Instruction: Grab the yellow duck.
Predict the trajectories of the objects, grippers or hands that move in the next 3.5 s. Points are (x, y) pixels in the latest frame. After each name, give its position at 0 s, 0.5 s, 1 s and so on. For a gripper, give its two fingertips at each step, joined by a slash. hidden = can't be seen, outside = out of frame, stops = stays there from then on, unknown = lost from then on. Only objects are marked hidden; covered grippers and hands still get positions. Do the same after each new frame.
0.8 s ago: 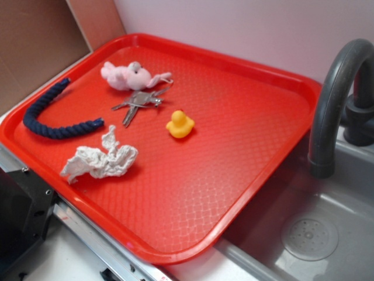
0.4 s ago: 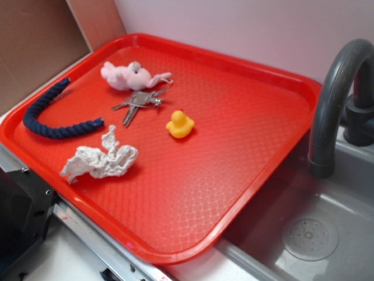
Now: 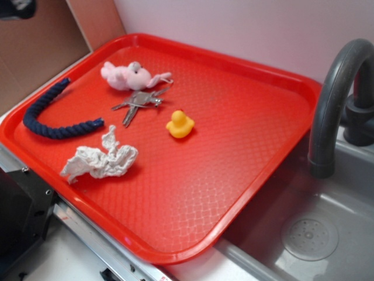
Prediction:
yellow rubber duck: (180, 125) (180, 125) (180, 125) (180, 125) (180, 125) (183, 124) (174, 126) (138, 64)
robot's right gripper: outside/(24, 16) (63, 42)/(112, 34) (130, 76)/(179, 73) (153, 104)/(199, 102) (162, 122)/(205, 123) (177, 131)/(212, 133) (170, 124)/(199, 127) (125, 58)/(149, 63)

